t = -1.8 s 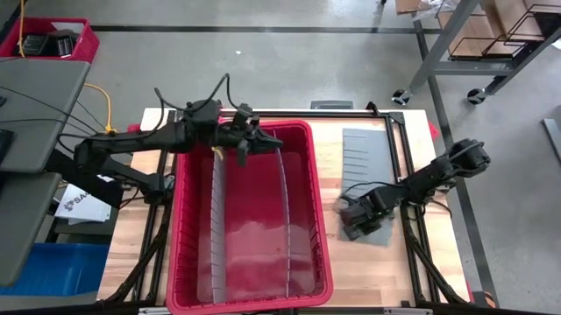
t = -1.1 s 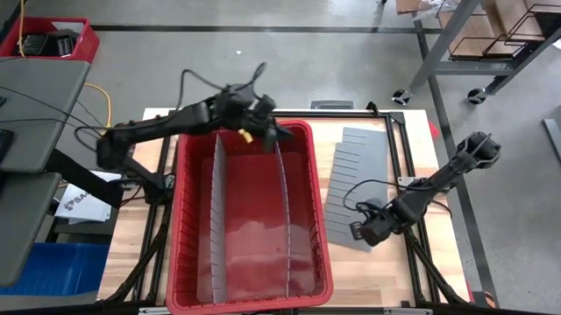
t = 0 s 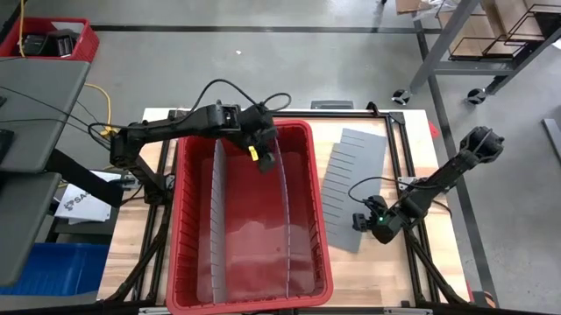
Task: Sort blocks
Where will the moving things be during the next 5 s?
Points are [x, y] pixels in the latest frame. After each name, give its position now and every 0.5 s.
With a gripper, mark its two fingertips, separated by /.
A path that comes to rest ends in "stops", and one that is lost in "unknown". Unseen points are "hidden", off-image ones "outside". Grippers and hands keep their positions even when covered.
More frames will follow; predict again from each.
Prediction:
short gray slotted divider: [347, 199] [340, 196] [336, 195] [335, 195] [335, 195] [335, 195] [336, 196] [336, 198] [335, 198] [333, 197] [327, 196]
short gray slotted divider: [359, 178] [355, 175] [352, 173] [352, 173] [352, 173] [352, 173] [352, 173] [352, 173] [352, 173] [351, 173] [347, 172]
robot's left gripper: [272, 157]/[272, 157] [256, 157]/[256, 157] [264, 147]/[264, 147] [214, 138]/[214, 138] [250, 118]/[250, 118] [302, 151]/[302, 151] [297, 162]/[297, 162] [299, 171]/[299, 171] [312, 175]/[312, 175] [312, 173]/[312, 173] [303, 175]/[303, 175]
robot's right gripper: [354, 227]/[365, 227] [347, 222]/[357, 222] [346, 222]/[356, 223] [345, 223]/[355, 224] [344, 224]/[354, 225] [344, 224]/[354, 225] [345, 230]/[355, 230] [350, 231]/[361, 231] [345, 228]/[355, 229] [330, 216]/[338, 218] [339, 222]/[349, 223]

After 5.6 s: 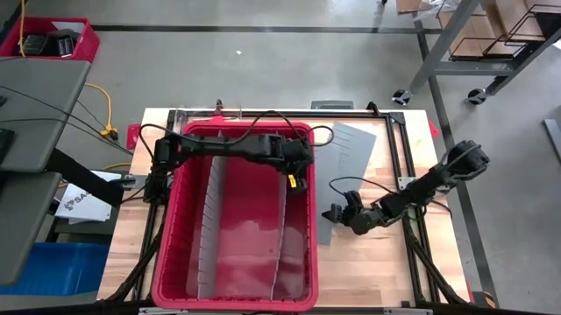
short gray slotted divider: [319, 194] [311, 188] [310, 190] [321, 195] [336, 196] [353, 193] [356, 197] [359, 200] [360, 202] [366, 199] [373, 195]
short gray slotted divider: [341, 171] [340, 171] [340, 171] [341, 171] [347, 170] [356, 170] stops
robot's left gripper: [303, 176]/[303, 176] [303, 177]/[303, 177] [305, 173]/[305, 173] [297, 171]/[298, 172] [295, 154]/[297, 159] [318, 141]/[319, 149] [331, 140]/[328, 151] [341, 154]/[338, 165] [340, 163]/[335, 174] [342, 163]/[338, 173] [340, 175]/[340, 175]
robot's right gripper: [320, 215]/[327, 217] [314, 209]/[318, 210] [318, 214]/[318, 214] [338, 219]/[338, 219] [363, 216]/[363, 216] [378, 206]/[378, 206] [381, 210]/[381, 210] [380, 211]/[380, 211] [379, 211]/[379, 211] [381, 205]/[381, 205] [382, 202]/[382, 202]

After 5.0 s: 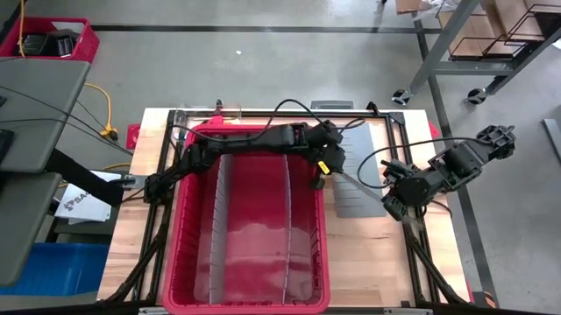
red plastic bin: [248, 221] [248, 221] [247, 223] [246, 223] [246, 223] [246, 222] [246, 220] [246, 219] [251, 219] [259, 217] [264, 216]
short gray slotted divider: [373, 195] [382, 183] [392, 158] [387, 142] [352, 118] [318, 94] [277, 60] [261, 45] [259, 62] [253, 90] [253, 114]
robot's left gripper: [340, 175]/[340, 175] [336, 164]/[336, 164] [334, 155]/[334, 155] [334, 143]/[334, 143] [311, 126]/[311, 126] [263, 119]/[263, 119] [215, 75]/[215, 75] [212, 72]/[212, 72] [213, 78]/[213, 78] [209, 102]/[209, 102] [203, 123]/[203, 123]
robot's right gripper: [382, 202]/[382, 202] [382, 175]/[382, 174] [394, 129]/[399, 121] [413, 101]/[419, 93] [421, 101]/[425, 93] [422, 94]/[423, 93] [330, 190]/[330, 190] [290, 164]/[290, 164] [309, 157]/[309, 157] [320, 151]/[320, 151] [329, 154]/[329, 154]

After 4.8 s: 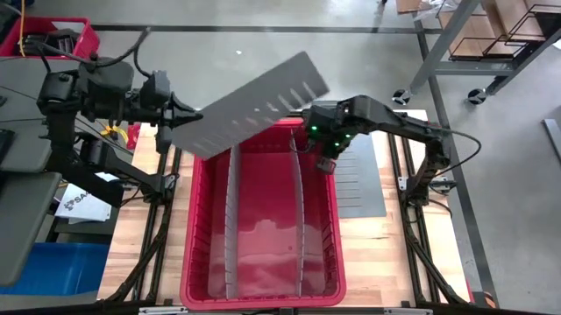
short gray slotted divider: [250, 107] [259, 126] [267, 144] [272, 150] [270, 153] [265, 155] stops
robot's left gripper: [203, 117]/[203, 117] [211, 127]/[211, 127] [233, 135]/[233, 135] [240, 137]/[240, 137] [237, 145]/[237, 145] [233, 146]/[233, 146] [230, 145]/[230, 145] [231, 147]/[231, 147] [233, 147]/[233, 147] [233, 147]/[233, 147] [236, 144]/[236, 144]
robot's right gripper: [323, 155]/[323, 155] [346, 144]/[346, 144] [376, 131]/[376, 131] stops

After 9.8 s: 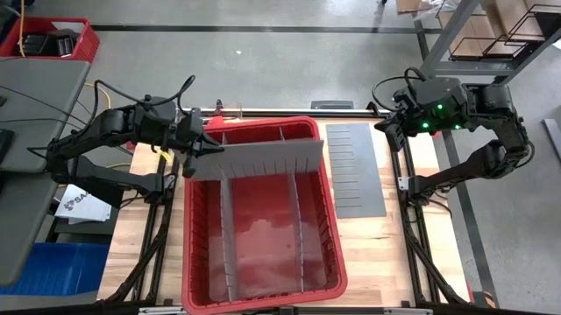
short gray slotted divider: [255, 159] [266, 146] [265, 146] [262, 149] [262, 151] stops
robot's left gripper: [225, 148]/[225, 148] [234, 140]/[234, 140] [231, 139]/[231, 139] [226, 142]/[226, 142] [228, 143]/[228, 143] [227, 146]/[227, 146] [229, 144]/[229, 144] [228, 147]/[228, 147] stops
robot's right gripper: [374, 128]/[374, 128] [374, 128]/[374, 128] [374, 128]/[374, 128] [374, 128]/[374, 128] [374, 127]/[374, 127] [374, 127]/[374, 127] [374, 128]/[374, 128] [374, 128]/[374, 128] [372, 129]/[372, 129] [324, 128]/[324, 128] [314, 130]/[314, 130]

